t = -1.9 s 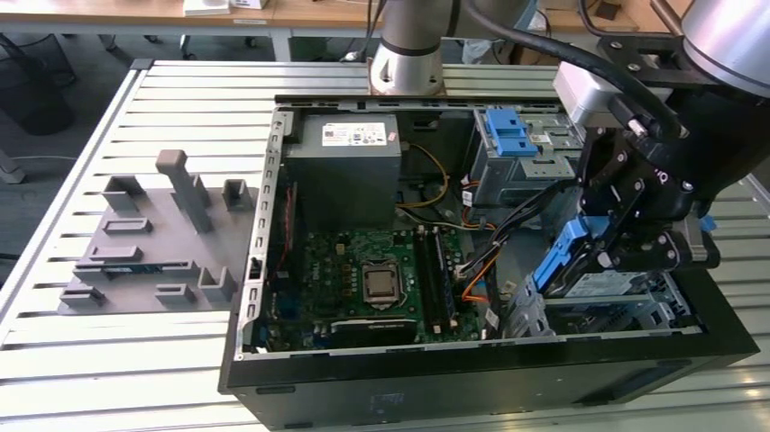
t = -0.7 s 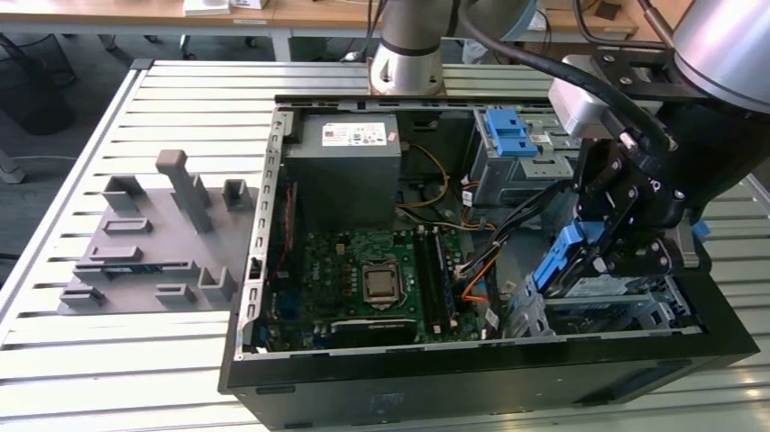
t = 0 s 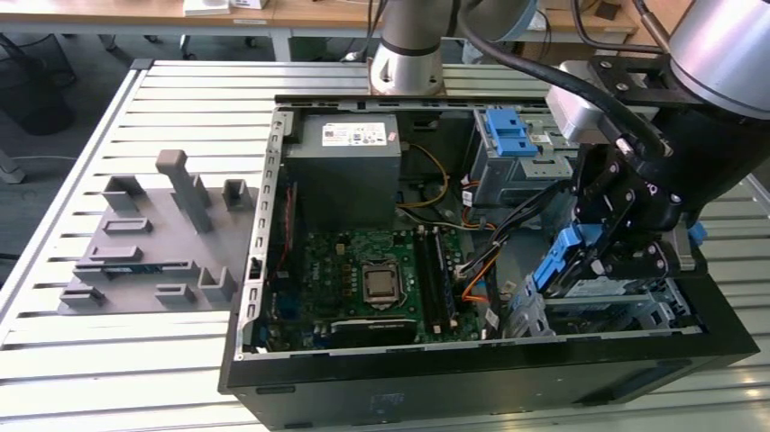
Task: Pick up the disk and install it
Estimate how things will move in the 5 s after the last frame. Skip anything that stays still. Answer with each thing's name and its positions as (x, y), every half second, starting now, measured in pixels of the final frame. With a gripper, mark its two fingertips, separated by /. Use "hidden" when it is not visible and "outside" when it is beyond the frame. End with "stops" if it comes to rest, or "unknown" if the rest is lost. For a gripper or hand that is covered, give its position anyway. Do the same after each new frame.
hard disk in blue caddy: (603, 272) (600, 275) (599, 276) (599, 276) (598, 277) (596, 279) (595, 281) (593, 282) (587, 288) (579, 295) (572, 302)
black robot gripper: (588, 270)/(585, 260) (585, 272)/(582, 263) (584, 274)/(580, 264) (583, 274)/(579, 265) (581, 275)/(578, 266) (579, 277)/(576, 267) (578, 278)/(574, 269) (577, 279)/(573, 270) (573, 277)/(569, 264) (570, 274)/(565, 257) (566, 271)/(560, 250)

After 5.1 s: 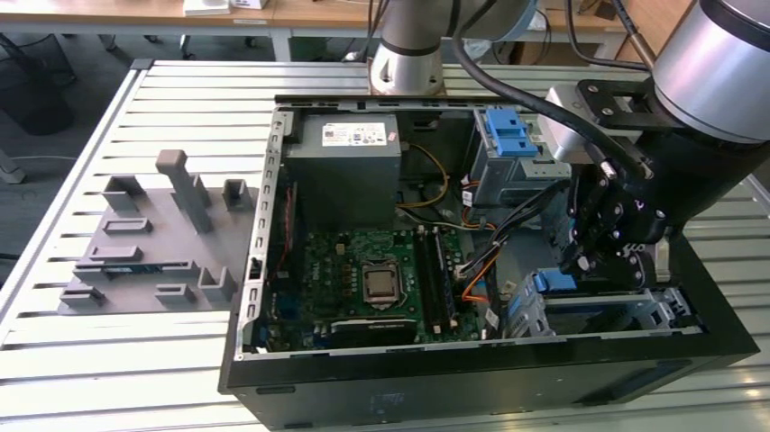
black robot gripper: (565, 270)/(559, 248) (565, 270)/(559, 248) (565, 270)/(559, 248) (565, 270)/(559, 248) (568, 269)/(562, 248) (574, 268)/(567, 247) (585, 268)/(578, 246) (595, 267)/(587, 245) (603, 266)/(595, 245) stops

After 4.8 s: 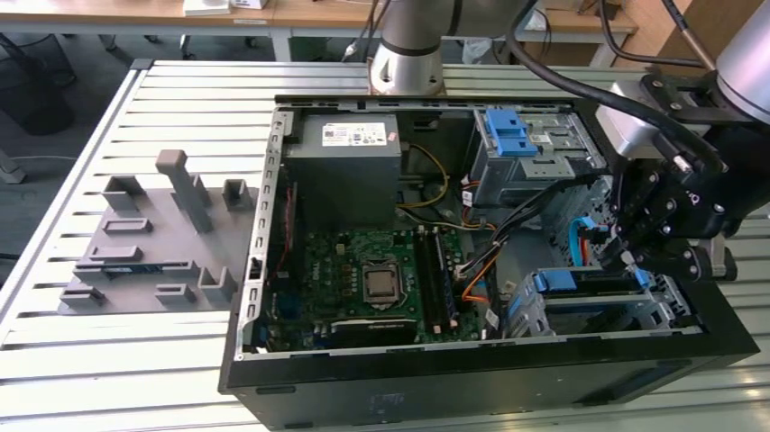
black robot gripper: (606, 264)/(598, 242) (609, 262)/(600, 240) (613, 259)/(604, 238) (620, 256)/(611, 235) (624, 252)/(614, 230) (621, 246)/(611, 224) (619, 238)/(610, 216) (617, 231)/(607, 210) (614, 226)/(605, 206) (611, 222)/(602, 202) (609, 219)/(601, 199)

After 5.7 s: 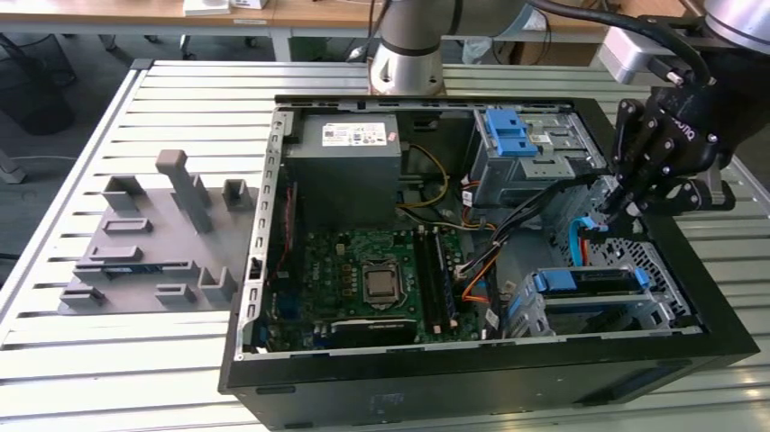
black robot gripper: (606, 214)/(599, 194) (610, 224)/(606, 215) (610, 227)/(606, 219) (610, 228)/(606, 221) (609, 229)/(605, 222) stops

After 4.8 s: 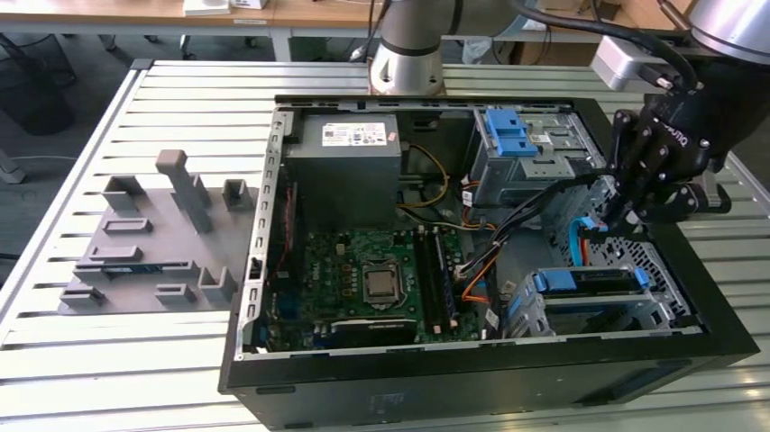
black robot gripper: (604, 228)/(600, 221) (602, 229)/(598, 222) (598, 228)/(595, 221) (597, 229)/(593, 222) (599, 237)/(595, 230) (601, 244)/(597, 237) (603, 252)/(599, 245) (603, 257)/(599, 250) (603, 262)/(599, 254) stops

